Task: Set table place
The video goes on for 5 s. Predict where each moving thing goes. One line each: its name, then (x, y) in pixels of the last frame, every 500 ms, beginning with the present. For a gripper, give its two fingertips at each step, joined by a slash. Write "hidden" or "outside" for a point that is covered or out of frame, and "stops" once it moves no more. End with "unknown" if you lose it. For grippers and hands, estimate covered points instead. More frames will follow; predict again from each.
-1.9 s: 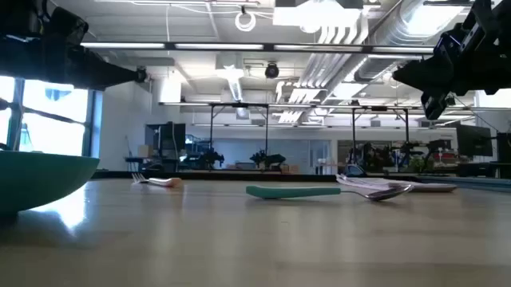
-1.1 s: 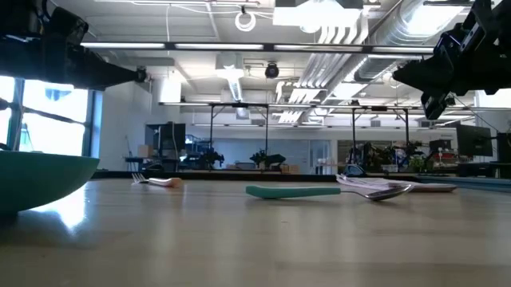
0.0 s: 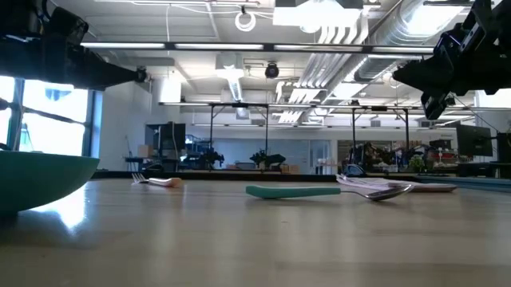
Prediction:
robot's left gripper: (139, 76)/(139, 76) (139, 76)/(139, 76) (142, 32)/(142, 32) (187, 19)/(187, 19) (220, 20)/(220, 20) (219, 19)/(219, 19) (219, 19)/(219, 19) (219, 19)/(219, 19) (217, 24)/(217, 24) stops
robot's right gripper: (394, 78)/(394, 78) (394, 78)/(394, 78) (391, 81)/(391, 81) (397, 61)/(397, 61) (455, 72)/(455, 72) outside outside outside outside outside outside

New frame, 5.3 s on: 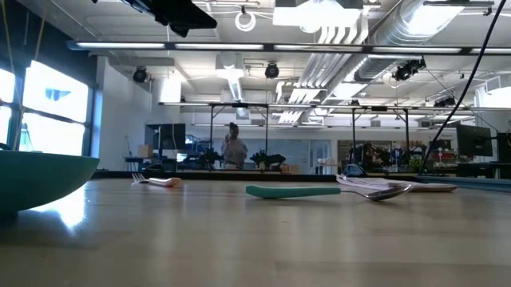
red bowl: hidden (450, 73) (354, 45) (327, 66) (300, 87) (287, 82) (278, 72) (272, 64) (252, 62) (172, 54) (46, 32)
robot's left gripper: (216, 25)/(216, 25) (216, 9)/(216, 9) (246, 21)/(237, 28) (267, 14)/(256, 24) (261, 51)/(248, 60) (250, 78)/(235, 86) (241, 80)/(239, 81) (237, 79)/(237, 79) (228, 81)/(228, 81) (157, 50)/(157, 50) outside
robot's right gripper: outside (474, 92)/(474, 92) (366, 70)/(366, 70) (344, 85)/(344, 85) (312, 106)/(312, 106) (298, 108)/(298, 108) (295, 94)/(295, 94) (290, 64)/(293, 70) (316, 48)/(322, 54) (355, 45)/(361, 46) (347, 42)/(353, 43)

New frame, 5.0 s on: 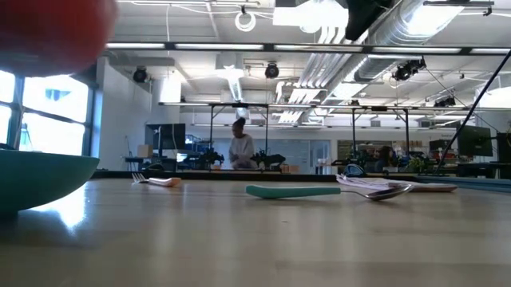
red bowl: (46, 32) hidden hidden hidden (6, 105) (11, 112) (14, 119) stops
robot's left gripper: outside outside outside outside outside outside outside (12, 32)/outside (75, 118)/(55, 111) (69, 146)/(45, 141) (80, 173)/(57, 171)

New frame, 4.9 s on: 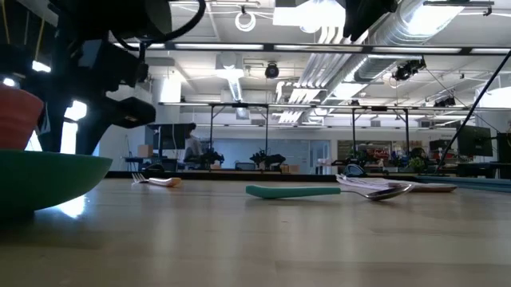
red bowl: (14, 119) (18, 120) (18, 122) (19, 122) (19, 122) (20, 121) (21, 120) (22, 120) (22, 120) (26, 115) (88, 123)
green plate: (40, 179) (44, 180) (44, 181) (46, 182) (47, 182) (47, 181) (48, 181) (49, 181) (49, 181) (54, 180) (119, 175)
spoon with green handle: (329, 192) (329, 192) (329, 192) (329, 192) (334, 191) (347, 187) (360, 183) (390, 187) (448, 202) (471, 208) (471, 208)
robot's left gripper: (80, 169)/(57, 166) (77, 180)/(66, 179) (89, 179)/(86, 178) (94, 178)/(90, 178) (100, 177)/(95, 177) (100, 177)/(95, 177) (100, 177)/(96, 177) (101, 177)/(96, 177) (101, 177)/(96, 177) (107, 175)/(103, 175) (191, 139)/(191, 139)
robot's right gripper: (345, 40)/(352, 43) (346, 40)/(353, 44) (346, 98)/(346, 98) (352, 146)/(352, 146) (392, 198)/(392, 198) (379, 178)/(379, 178) (397, 200)/(397, 200) (488, 208)/(488, 208) outside outside (474, 99)/(474, 99)

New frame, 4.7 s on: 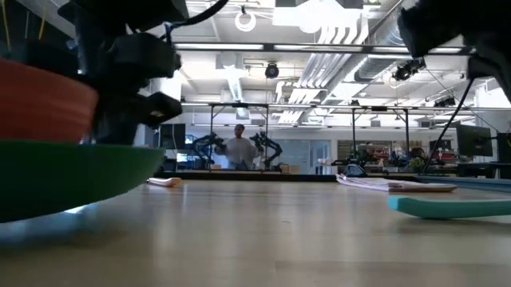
red bowl: (34, 108) (124, 132) (196, 147) (228, 146) (238, 145) (241, 145) (241, 145) (241, 145) (244, 145) (259, 145) (274, 145)
green plate: (64, 177) (156, 174) (231, 173) (263, 177) (267, 182) stops
robot's left gripper: (130, 167)/(129, 167) (218, 128)/(218, 128) (245, 174)/(245, 174) (273, 150)/(272, 150) (266, 152)/(265, 152) (206, 79)/(206, 79) (146, 46)/(146, 46) (115, 38)/(115, 38) (102, 5)/(102, 5) (105, 1)/(105, 1) (107, 2)/(107, 2)
robot's right gripper: outside (463, 98)/(463, 98) (460, 100)/(460, 100) (459, 100)/(459, 100) (444, 101)/(444, 101) (330, 102)/(330, 102) (308, 102)/(308, 102) (295, 102)/(295, 102) (290, 120)/(293, 126) (265, 127)/(273, 136) (281, 150)/(285, 153)

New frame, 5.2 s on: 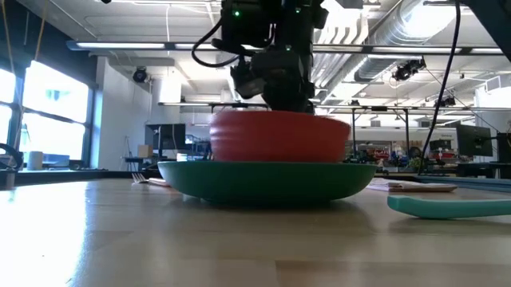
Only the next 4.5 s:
red bowl: (279, 145) (283, 151) (278, 150) (259, 151) (266, 150) stops
robot's left gripper: (107, 2)/(107, 2) (107, 2)/(107, 2) (107, 2)/(107, 2) (107, 2)/(107, 2) (107, 2)/(107, 2) (111, 18)/(109, 18) (155, 71)/(144, 71) (165, 141)/(150, 141) (176, 172)/(163, 172) (173, 174)/(160, 174)
robot's right gripper: (286, 152)/(286, 153) (294, 154)/(294, 155) (264, 150)/(267, 151) (244, 143)/(247, 145) (260, 144)/(262, 147) (258, 82)/(260, 85) (292, 33)/(294, 36) outside outside outside

